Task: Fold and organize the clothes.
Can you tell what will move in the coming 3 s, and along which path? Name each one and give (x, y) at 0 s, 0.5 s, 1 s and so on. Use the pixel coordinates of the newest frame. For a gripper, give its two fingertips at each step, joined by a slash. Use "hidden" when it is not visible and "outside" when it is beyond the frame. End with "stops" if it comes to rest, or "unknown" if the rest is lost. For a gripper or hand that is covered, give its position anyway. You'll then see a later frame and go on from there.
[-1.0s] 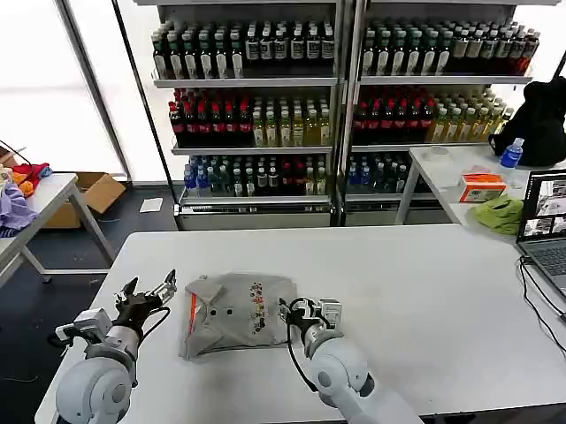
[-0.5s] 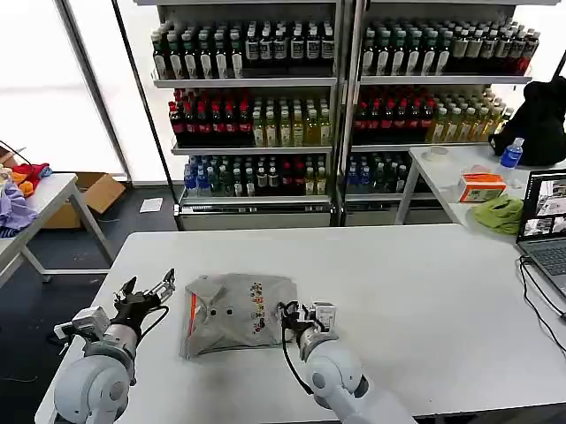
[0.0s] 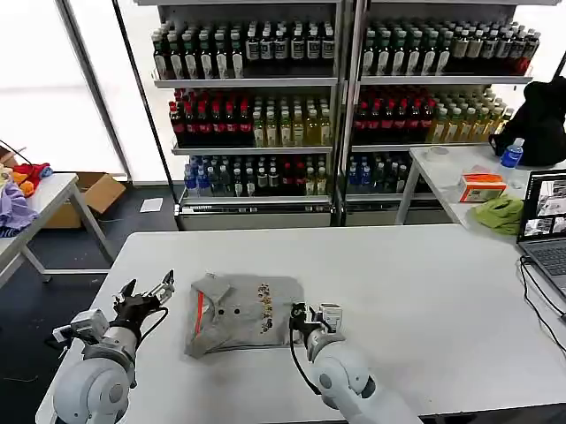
folded gray polo shirt: (245, 314) (281, 310) (291, 309) (297, 308) stops
robot's left gripper: (142, 279)/(173, 271) (144, 279)/(175, 271) (149, 283)/(180, 275) (154, 289)/(185, 281) (139, 281)/(171, 273) (126, 275)/(161, 268) (124, 270)/(160, 265)
robot's right gripper: (294, 305)/(294, 305) (325, 298)/(325, 298) (338, 291)/(366, 290) (326, 295)/(356, 292) (343, 293)/(373, 291) (393, 271)/(427, 271) (419, 264)/(457, 265)

